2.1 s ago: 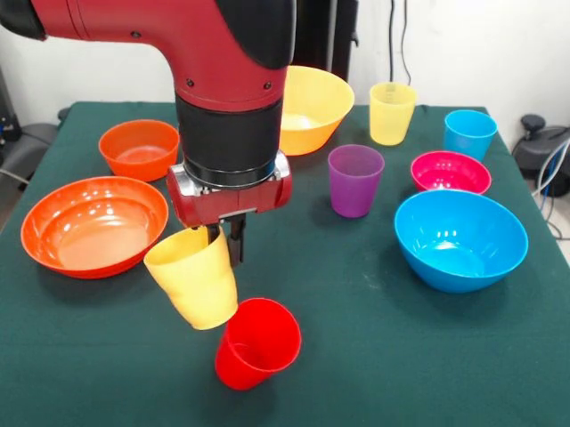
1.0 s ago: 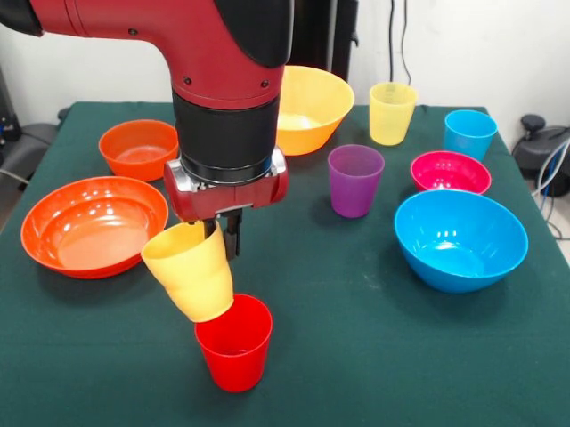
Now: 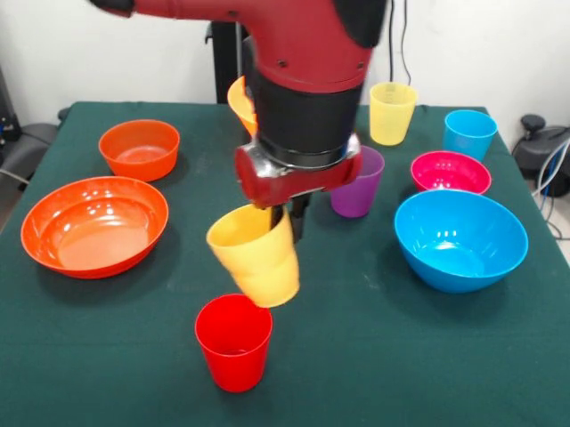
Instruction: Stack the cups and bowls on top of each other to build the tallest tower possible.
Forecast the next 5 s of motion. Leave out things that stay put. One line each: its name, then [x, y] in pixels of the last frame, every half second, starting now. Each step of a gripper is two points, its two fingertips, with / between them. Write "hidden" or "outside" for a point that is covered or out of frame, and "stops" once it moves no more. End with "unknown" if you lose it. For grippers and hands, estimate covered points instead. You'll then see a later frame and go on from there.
yellow cup: [256, 255] [268, 253] [240, 262] [237, 275] [284, 281] [267, 276] [230, 267] [220, 265] [219, 266] [221, 269] [225, 277]
gripper: [286, 243]/[286, 243] [307, 239]/[307, 239] [271, 249]/[271, 249] [268, 266]/[268, 266] [316, 271]/[316, 271] [301, 268]/[301, 268] [262, 260]/[262, 260] [254, 258]/[254, 258] [254, 259]/[254, 259] [255, 261]/[255, 261] [258, 269]/[258, 269]

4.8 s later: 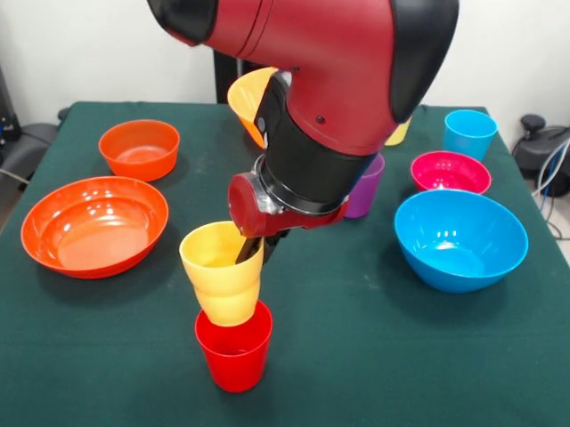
yellow cup: [224, 272] [227, 284] [229, 285] [229, 285] [229, 288] [233, 331] stops
red cup: [234, 342] [233, 334] [233, 330] [233, 330] [233, 334] [234, 343] stops
gripper: [256, 265]/[256, 265] [259, 276]/[259, 276] [260, 278]/[260, 278] [260, 278]/[260, 278] [261, 282]/[261, 282] [278, 285]/[245, 293] [278, 287]/[245, 295] [279, 281]/[245, 289] [285, 260]/[247, 265] [314, 242]/[273, 248] [353, 207]/[315, 216]

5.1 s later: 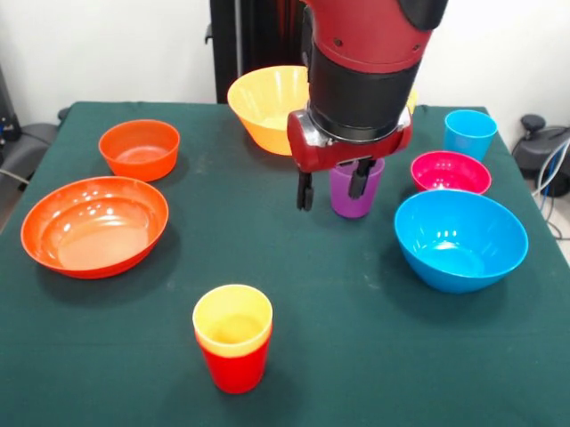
gripper: [354, 196]/[317, 205] [344, 175]/[308, 183] [344, 162]/[308, 169] [355, 153]/[319, 160] [342, 146]/[307, 152] [341, 153]/[307, 160] [345, 156]/[311, 162] [357, 149]/[323, 155] [354, 148]/[321, 154] [352, 157]/[318, 163] [354, 163]/[320, 168]

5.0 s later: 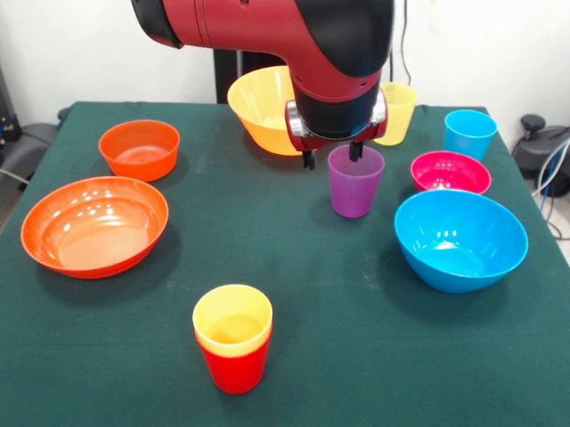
gripper: [354, 161]/[321, 166] [352, 168]/[319, 173] [345, 170]/[312, 174] [343, 165]/[310, 169] [348, 165]/[316, 169] [349, 165]/[316, 169] [346, 169]/[315, 173] [347, 174]/[317, 177] [348, 175]/[319, 179] [349, 175]/[320, 179] [343, 187]/[321, 189]

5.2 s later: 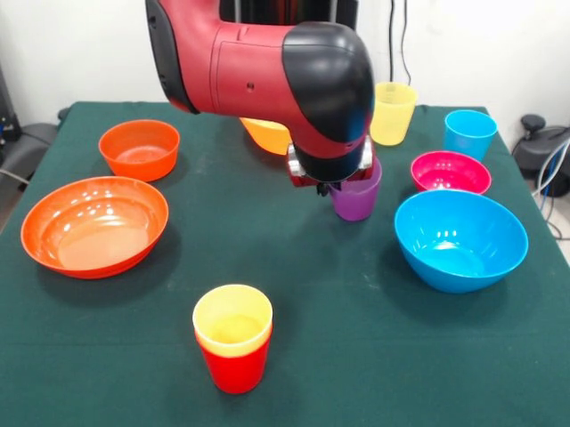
translucent purple cup: [354, 185] [357, 186] [354, 189] [344, 191] [322, 182] [297, 156] [298, 140] [297, 157] [261, 193] [241, 217] [245, 226]
gripper: [334, 193]/[332, 193] [336, 192]/[336, 192] [331, 188]/[331, 188] [322, 188]/[322, 188] [292, 179]/[292, 179] [267, 150]/[267, 150] [268, 130]/[268, 130] [265, 148]/[265, 148] [230, 182]/[230, 182] [207, 210]/[207, 210] [217, 220]/[217, 220]

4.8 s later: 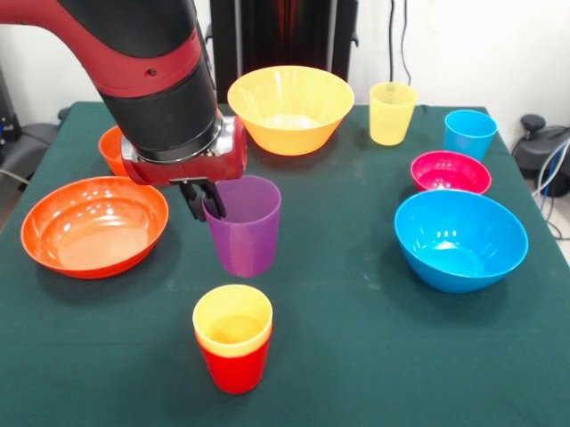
translucent purple cup: [243, 225] [248, 227] [254, 229] [248, 225] [236, 215] [225, 215] [218, 221] [219, 225] [223, 231] [222, 240] [228, 247]
gripper: [213, 218]/[213, 218] [220, 221]/[220, 221] [224, 223]/[224, 223] [219, 220]/[219, 220] [206, 209]/[206, 209] [194, 208]/[194, 208] [183, 213]/[183, 213] [185, 217]/[185, 217] [191, 224]/[191, 224] [189, 235]/[189, 235] [197, 241]/[197, 241]

